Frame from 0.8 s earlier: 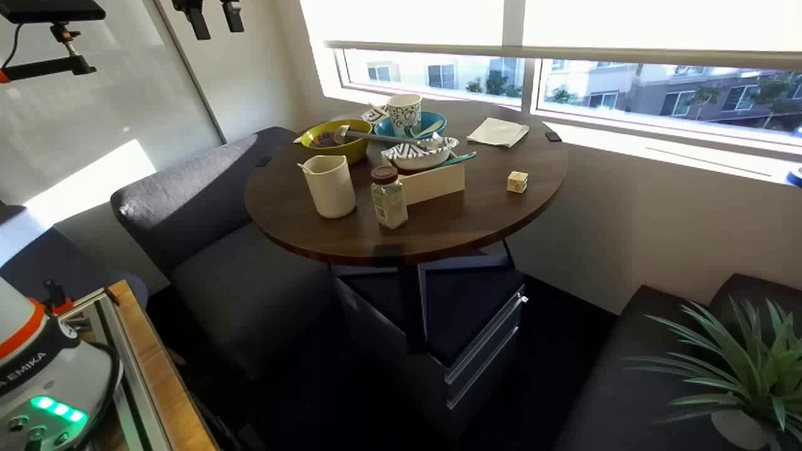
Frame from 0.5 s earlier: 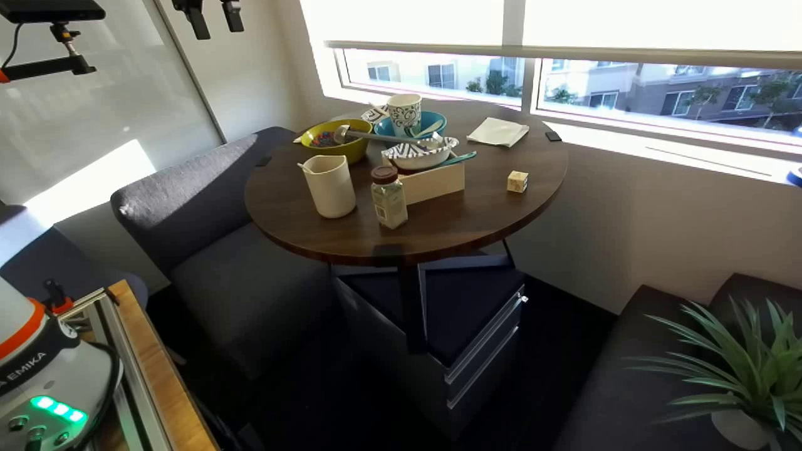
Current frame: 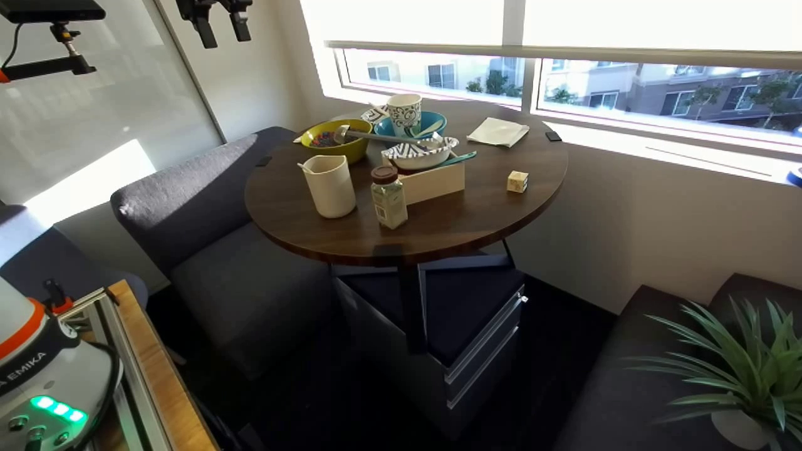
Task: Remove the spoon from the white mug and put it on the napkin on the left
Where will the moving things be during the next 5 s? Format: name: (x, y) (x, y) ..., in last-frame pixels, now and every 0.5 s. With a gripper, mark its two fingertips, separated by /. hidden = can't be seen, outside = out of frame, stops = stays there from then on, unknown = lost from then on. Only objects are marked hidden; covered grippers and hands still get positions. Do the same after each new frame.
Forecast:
white plastic spoon: (322, 184) (322, 184) (322, 184) (322, 184) (322, 184) (322, 184) (322, 184) (321, 184) (317, 182) (307, 162) (291, 126)
gripper: (245, 41)/(214, 48) (271, 109)/(241, 110) (292, 148)/(259, 142) (311, 157)/(277, 150) (317, 165)/(296, 160) (317, 167)/(307, 165) (322, 174)/(312, 172) (321, 180)/(312, 178) (319, 184)/(314, 182) (313, 169)/(308, 168) (288, 128)/(283, 128)

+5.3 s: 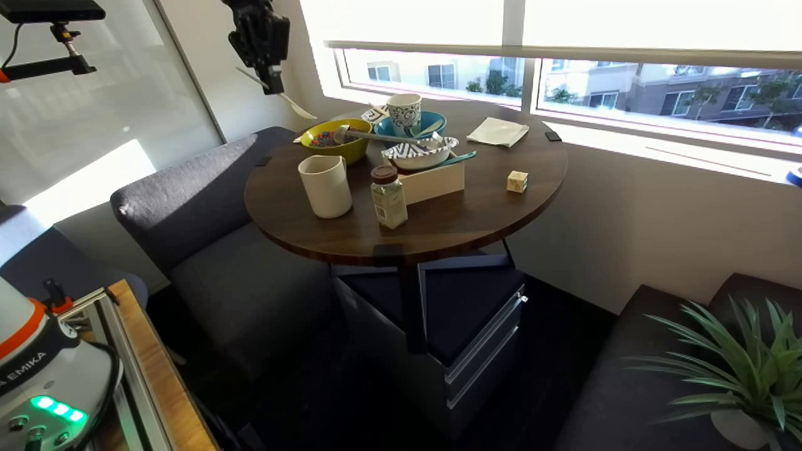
white plastic spoon: (277, 94) (288, 63) (284, 75) (287, 83) (290, 92) (294, 100) (301, 113) (307, 126) (311, 135) stops
gripper: (278, 93)/(274, 94) (291, 61)/(287, 64) (287, 75)/(283, 77) (284, 92)/(280, 93) (289, 102)/(286, 103) (293, 101)/(290, 102) (303, 113)/(300, 113) (307, 125)/(304, 125) (314, 132)/(311, 131) (313, 124)/(300, 124) (282, 110)/(259, 109)

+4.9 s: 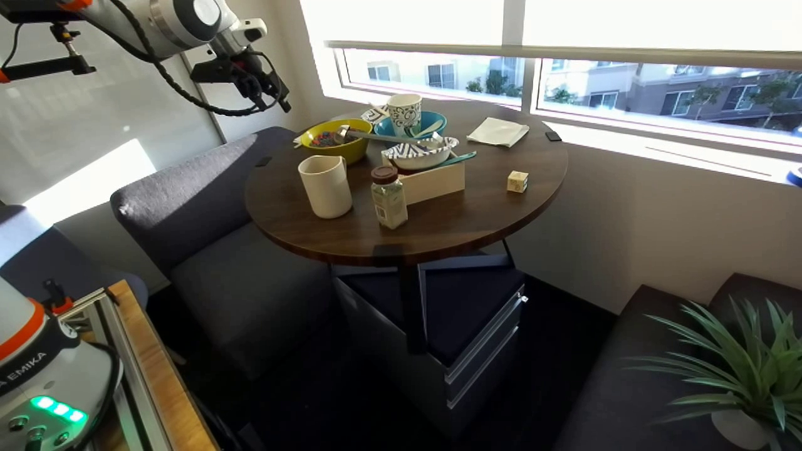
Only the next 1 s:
gripper: (288, 110)/(266, 110) (271, 103)/(246, 103) (282, 108)/(256, 104)

